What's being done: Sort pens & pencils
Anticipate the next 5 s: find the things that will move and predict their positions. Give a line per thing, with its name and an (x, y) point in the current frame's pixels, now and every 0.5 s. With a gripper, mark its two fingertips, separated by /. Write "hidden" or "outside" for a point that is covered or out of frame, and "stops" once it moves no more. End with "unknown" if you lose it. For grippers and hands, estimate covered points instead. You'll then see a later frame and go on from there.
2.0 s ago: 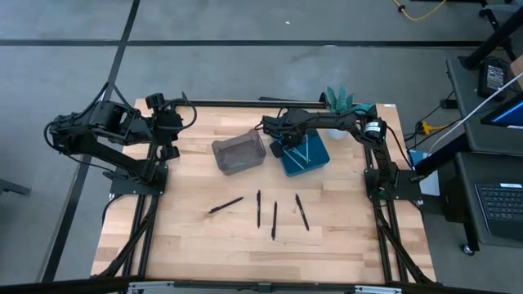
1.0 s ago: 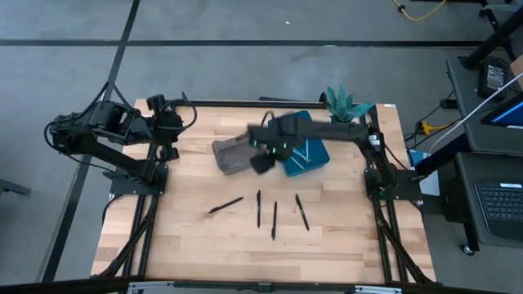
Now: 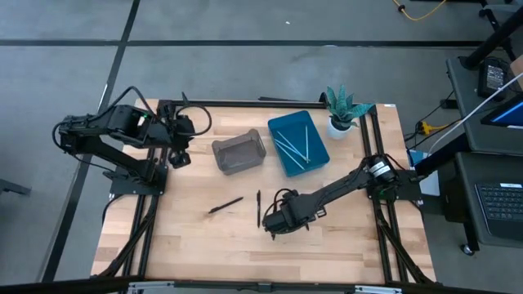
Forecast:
black pen: (302, 212) (302, 212) (302, 212) (301, 213) (301, 213) (298, 212) (289, 205) (277, 184) (263, 158) (255, 150) (255, 141)
robot's left gripper: (191, 132)/(193, 138) (192, 132)/(193, 138) (192, 132)/(193, 138) (192, 132)/(193, 138) (192, 132)/(193, 138) (192, 132)/(193, 138) (192, 132)/(193, 138) (192, 132)/(193, 138) (192, 132)/(193, 138) (205, 133)/(206, 139) (226, 136)/(227, 141)
robot's right gripper: (295, 221)/(304, 218) (297, 218)/(306, 216) (300, 216)/(307, 213) (303, 215)/(305, 214) (303, 216)/(304, 215) (300, 215)/(301, 214) (291, 209)/(291, 209) (273, 186)/(273, 186) (265, 163)/(266, 163) (257, 157)/(258, 156) (257, 144)/(258, 143)

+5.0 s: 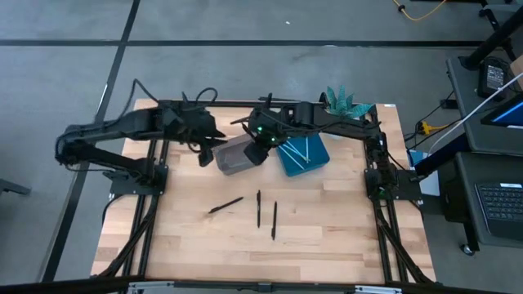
black pen: (255, 141) (253, 140) (252, 139) (248, 136) (246, 136) stops
robot's left gripper: (226, 136)/(227, 141) (239, 132)/(239, 135) (240, 126)/(240, 129) (241, 127)/(240, 129) (242, 128)/(242, 131) (242, 128)/(242, 131) (242, 129)/(242, 130) (242, 129)/(242, 130) (242, 131)/(242, 131) (232, 139)/(232, 139) (221, 137)/(221, 138)
robot's right gripper: (257, 144)/(258, 143) (257, 143)/(257, 143) (253, 138)/(253, 138) (247, 137)/(248, 137) (246, 137)/(246, 137) (244, 136)/(244, 136) (243, 136)/(244, 136) (243, 137)/(244, 135) (243, 138)/(246, 135) (263, 139)/(267, 136) (265, 135)/(268, 132)

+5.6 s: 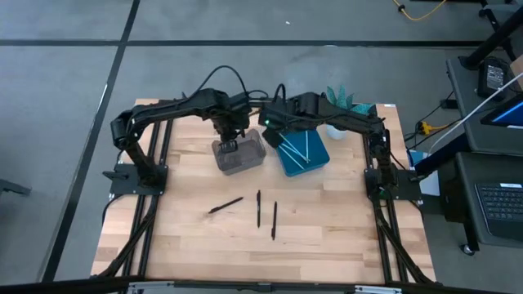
black pen: (243, 134) (242, 138) (243, 148) (244, 156) stops
robot's left gripper: (233, 138)/(233, 139) (232, 140)/(232, 141) (236, 150)/(236, 151) (243, 151)/(244, 152) (245, 150)/(245, 154) (240, 147)/(240, 152) (234, 162)/(234, 168) (229, 190)/(230, 195) (226, 202)/(227, 207) stops
robot's right gripper: (282, 123)/(285, 119) (291, 102)/(295, 99) (316, 56)/(321, 55) (316, 50)/(321, 49) (316, 50)/(321, 48) (319, 53)/(324, 51) (325, 44)/(330, 43) (320, 48)/(325, 46) (317, 52)/(322, 50) (314, 55)/(319, 53) (313, 56)/(318, 54)

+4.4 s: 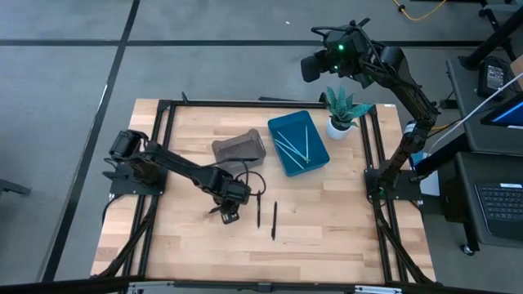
black pen: (226, 205) (226, 207) (226, 207) (226, 206) (226, 206) (227, 203) (228, 192) (231, 171) (235, 148) (238, 144) (237, 148)
robot's left gripper: (228, 203)/(230, 208) (228, 204)/(229, 209) (228, 204)/(229, 208) (228, 206)/(229, 207) (228, 206)/(228, 207) (229, 205)/(229, 206) (228, 191)/(229, 193) (233, 175)/(233, 176) (238, 140)/(239, 141) (243, 147)/(243, 148) (243, 149)/(243, 151)

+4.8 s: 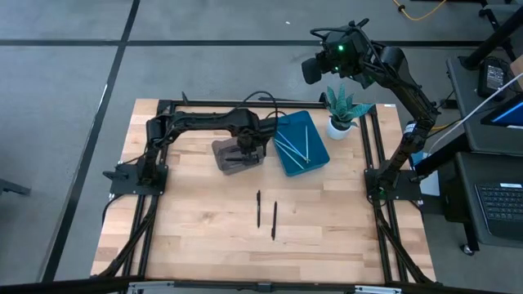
robot's left gripper: (248, 147)/(248, 149) (238, 154)/(238, 156) (240, 152)/(241, 155) (234, 155)/(235, 159) (251, 189)/(250, 194) (258, 195)/(260, 199) (263, 189)/(267, 191) (260, 193)/(264, 194) (259, 202)/(264, 203) (258, 201)/(263, 202) (261, 205)/(264, 206)
robot's right gripper: (317, 55)/(321, 52) (318, 53)/(323, 51) (319, 53)/(323, 50) (320, 51)/(325, 48) (317, 48)/(322, 46) (315, 47)/(319, 45) (316, 25)/(320, 22) (319, 23)/(323, 19) (316, 22)/(320, 18) stops

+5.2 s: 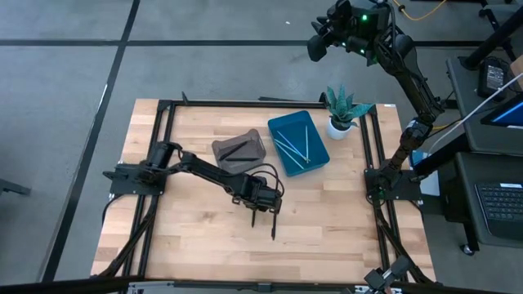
black pen: (255, 209) (255, 209) (255, 209) (255, 209) (255, 209) (255, 209) (254, 212) (251, 206) (248, 192) (248, 168) (233, 152)
robot's left gripper: (262, 206)/(264, 207) (261, 200)/(263, 200) (252, 202)/(257, 204) (253, 204)/(258, 206) (252, 208)/(258, 210) (254, 209)/(256, 210) (252, 211)/(254, 211) (250, 207)/(252, 208) (246, 192)/(248, 194) (249, 170)/(251, 172) (230, 146)/(231, 148)

